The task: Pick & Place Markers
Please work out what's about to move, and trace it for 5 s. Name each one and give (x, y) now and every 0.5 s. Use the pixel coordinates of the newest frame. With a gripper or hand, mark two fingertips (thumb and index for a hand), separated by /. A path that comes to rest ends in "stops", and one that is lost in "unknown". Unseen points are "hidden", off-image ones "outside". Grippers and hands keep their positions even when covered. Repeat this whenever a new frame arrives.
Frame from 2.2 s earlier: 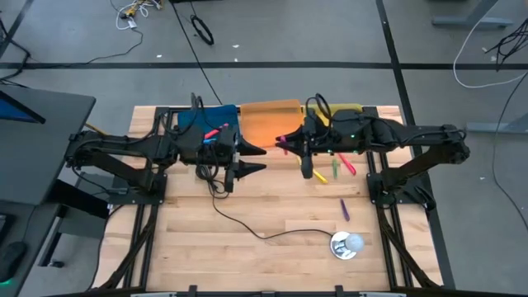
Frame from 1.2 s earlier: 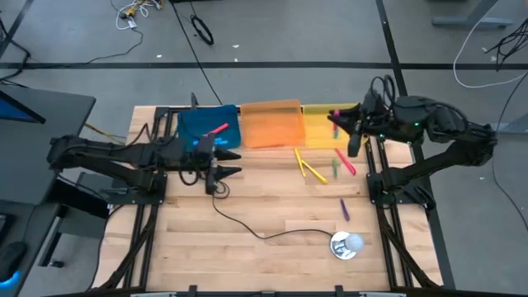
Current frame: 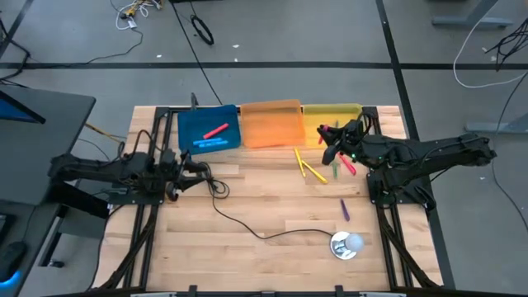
red crayon: (323, 134) (324, 131) (334, 121) (344, 112) (344, 109) (341, 112) (332, 131) (329, 135) (326, 135) hidden hidden
robot's left gripper: (208, 169)/(205, 178) (206, 169)/(204, 178) (207, 163)/(206, 172) (207, 163)/(206, 172) (203, 150)/(205, 156) stops
robot's right gripper: (318, 128)/(319, 127) (320, 124)/(321, 123) (340, 95)/(341, 95) (344, 100)/(346, 99) (343, 106)/(344, 106) (337, 106)/(338, 106) (330, 128)/(331, 128) (327, 134)/(328, 134) (322, 132)/(330, 131) (325, 128)/(333, 127) (327, 142)/(334, 140)

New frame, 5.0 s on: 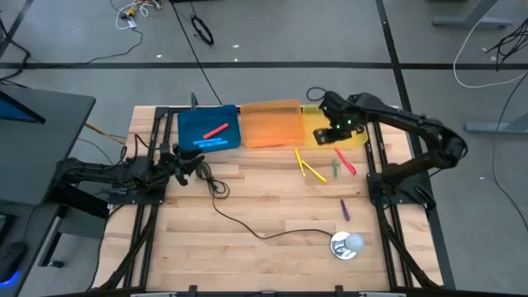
robot's right gripper: (327, 142)/(334, 140) (333, 161)/(340, 157) (344, 182)/(352, 180) (349, 189)/(356, 186) (341, 194)/(349, 192) (339, 202)/(346, 201) (340, 204)/(347, 202) (339, 206)/(346, 205) (344, 205)/(345, 205) (340, 206)/(340, 206) (348, 196)/(348, 196)

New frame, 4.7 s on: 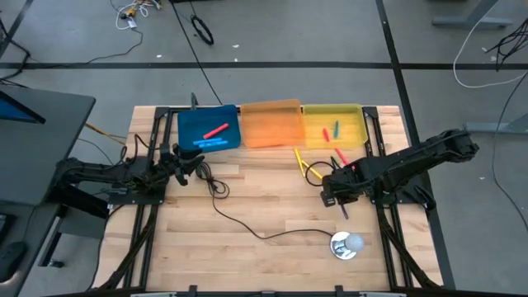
purple crayon: (343, 208) (353, 197) (355, 179) (355, 158) (354, 142) (353, 128) (351, 120) (348, 123) (346, 126) stops
hand on the left: outside outside outside outside outside outside (423, 295)/(445, 294) (407, 291)/(434, 290) (391, 288)/(423, 286) (393, 289)/(425, 287) (406, 295)/(436, 295)
robot's right gripper: (340, 203)/(340, 203) (351, 190)/(351, 190) (352, 177)/(352, 177) (354, 152)/(354, 152) (356, 133)/(356, 133) (352, 118)/(352, 118) (352, 114)/(352, 114) (347, 120)/(347, 120) (346, 123)/(346, 123) (343, 123)/(349, 123) (340, 110)/(349, 110)

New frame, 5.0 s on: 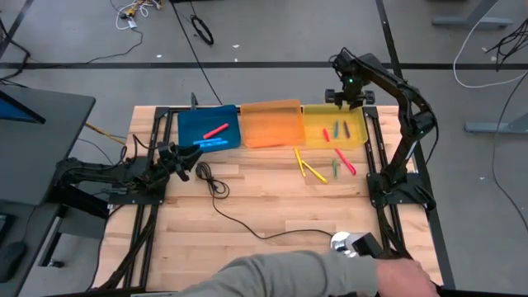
robot's right gripper: (340, 110)/(349, 110) (338, 107)/(345, 108) (336, 119)/(344, 120) (335, 142)/(343, 142) (334, 157)/(341, 156) (334, 163)/(341, 162) (332, 173)/(339, 172) (331, 174)/(338, 174) (334, 175)/(334, 175) (335, 172)/(335, 172) (337, 166)/(337, 166)

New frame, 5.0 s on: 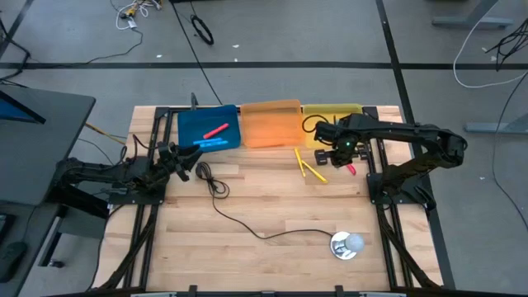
green crayon: (337, 161) (335, 156) (328, 139) (325, 125) (325, 122) (323, 129) (319, 134) stops
hand on the left: outside outside outside outside (358, 295)/(380, 295) (351, 295)/(373, 295) (345, 295)/(367, 295) (347, 295)/(370, 295) (351, 295)/(373, 295) outside outside
robot's right gripper: (337, 166)/(337, 166) (334, 162)/(335, 162) (327, 146)/(328, 146) (325, 127)/(325, 127) (324, 127)/(324, 127) (322, 134)/(323, 134) (320, 141)/(320, 141) (317, 141)/(323, 140) (316, 136)/(322, 136) stops

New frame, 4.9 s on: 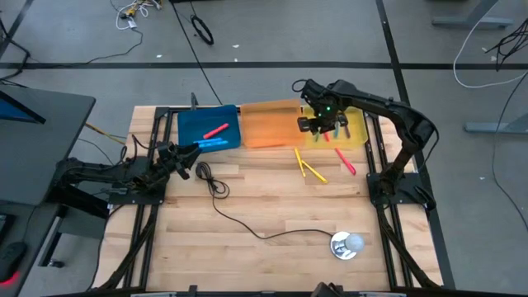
pink marker: (346, 162) (346, 162) (346, 162) (346, 162) (346, 162) (345, 162) (345, 162) (347, 162) (351, 163) (349, 153) (347, 143)
robot's right gripper: (314, 135)/(319, 134) (319, 150)/(324, 148) (331, 160)/(336, 158) (339, 160)/(344, 157) (342, 160)/(347, 158) (343, 164)/(348, 161) (345, 165)/(346, 164) (345, 165)/(345, 165) (351, 165)/(351, 164) (350, 156)/(350, 156) (347, 144)/(347, 144)

